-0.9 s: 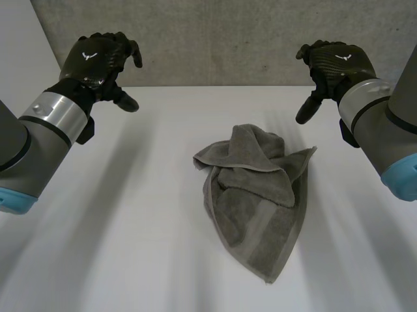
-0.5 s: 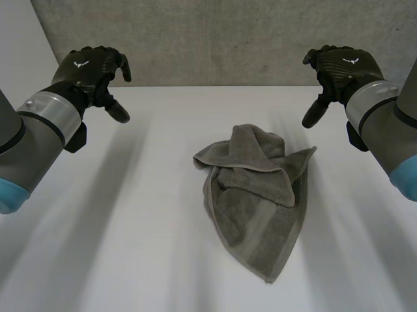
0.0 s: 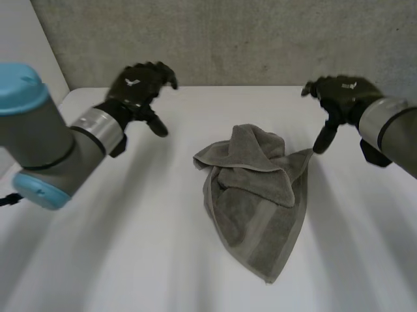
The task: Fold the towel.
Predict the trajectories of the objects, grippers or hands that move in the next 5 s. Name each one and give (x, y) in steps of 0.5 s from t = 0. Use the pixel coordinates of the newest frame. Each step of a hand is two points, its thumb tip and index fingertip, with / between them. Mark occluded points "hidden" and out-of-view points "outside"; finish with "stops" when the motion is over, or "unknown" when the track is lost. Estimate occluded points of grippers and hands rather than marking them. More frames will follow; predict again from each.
gray towel: (255, 194) (255, 194) (255, 194) (251, 194) (228, 200) (204, 206) (185, 210) (182, 208) (179, 188) (174, 100) (176, 87)
left hand: (164, 134)/(175, 88) (194, 179)/(208, 149) (201, 168)/(211, 147) (199, 158)/(205, 143) (161, 147)/(167, 132) (122, 136)/(128, 122) (91, 127)/(97, 114) (91, 127)/(97, 113) (87, 113)/(93, 100) (69, 49)/(74, 35) (71, 58)/(77, 44)
right hand: (317, 151)/(303, 95) (280, 199)/(273, 157) (284, 181)/(274, 154) (287, 171)/(275, 154) (286, 193)/(271, 164) (286, 214)/(268, 174) (287, 230)/(268, 184) (295, 224)/(280, 194) (297, 197)/(286, 178) (279, 86)/(265, 64) (274, 83)/(260, 57)

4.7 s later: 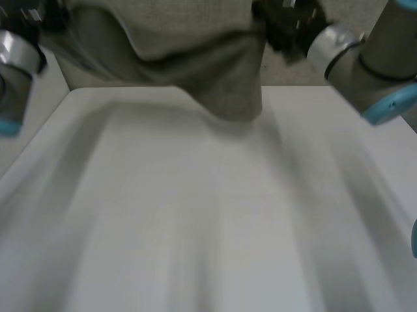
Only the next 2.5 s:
gray towel: (173, 64) (178, 102) (177, 132) (155, 132) (154, 123) (166, 96)
left hand: (61, 23)/(66, 9) (78, 81)/(83, 68) (90, 122)/(96, 109) (85, 100)/(91, 87) (75, 88)/(80, 74) (50, 47)/(55, 29)
right hand: (272, 42)/(257, 19) (276, 111)/(262, 82) (278, 164)/(265, 132) (269, 154)/(263, 131) (280, 124)/(274, 108) (326, 42)/(315, 23)

